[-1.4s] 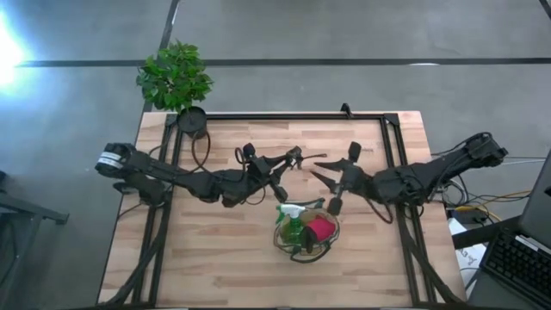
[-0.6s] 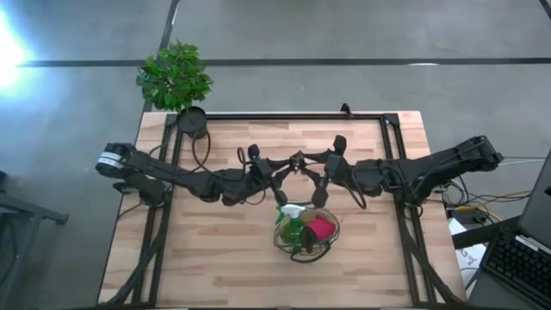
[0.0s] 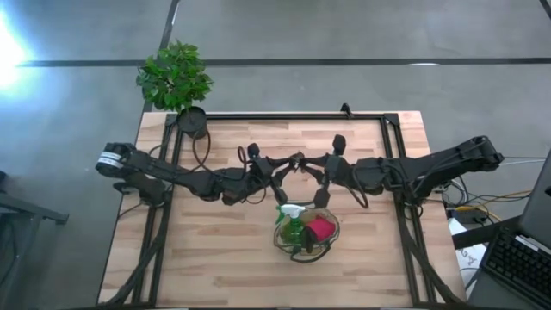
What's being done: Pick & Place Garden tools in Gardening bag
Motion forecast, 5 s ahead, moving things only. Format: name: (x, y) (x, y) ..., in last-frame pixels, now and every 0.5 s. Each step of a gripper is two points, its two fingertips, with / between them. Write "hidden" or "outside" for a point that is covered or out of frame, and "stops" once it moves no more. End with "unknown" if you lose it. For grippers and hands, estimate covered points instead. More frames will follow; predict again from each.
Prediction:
small garden hand rake: (307, 159) (312, 199) (317, 239) (314, 254) (310, 248) (307, 245) (305, 239) (305, 243) (307, 248) (309, 251) (315, 253)
robot's left gripper: (292, 160)/(295, 163) (277, 151)/(289, 165) (275, 163)/(285, 178) (273, 172)/(283, 188) (273, 174)/(282, 190) stops
robot's right gripper: (300, 161)/(301, 159) (325, 191)/(325, 188) (332, 249)/(331, 247) (316, 261)/(316, 259) (313, 252)/(313, 250) (314, 247)/(314, 245) (313, 241)/(313, 239) (314, 245)/(314, 243) (315, 254)/(314, 252) (313, 253)/(313, 251) (317, 262)/(317, 259)

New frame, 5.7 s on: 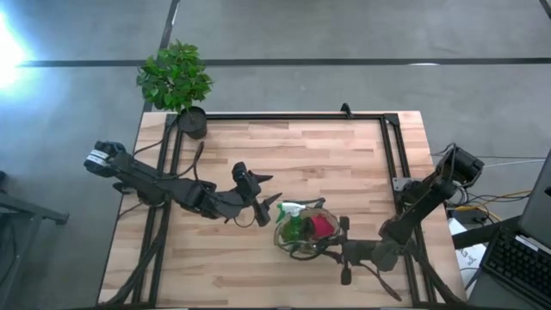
small garden hand rake: (311, 246) (311, 247) (311, 246) (312, 247) (314, 252) (319, 257) stops
robot's left gripper: (272, 177)/(281, 193) (272, 177)/(281, 193) (272, 177)/(281, 193) (272, 177)/(281, 193) (273, 179)/(281, 195) (272, 179)/(280, 196) (264, 191)/(264, 192) (243, 189)/(243, 189) (231, 184)/(231, 184) stops
robot's right gripper: (315, 249)/(315, 247) (313, 249)/(313, 247) (315, 248)/(315, 246) (314, 252)/(314, 245) (312, 258)/(312, 247) (324, 252)/(323, 242) (347, 220)/(347, 220) (351, 201)/(351, 201) (347, 184)/(347, 184) (348, 182)/(348, 182) (348, 178)/(348, 178)

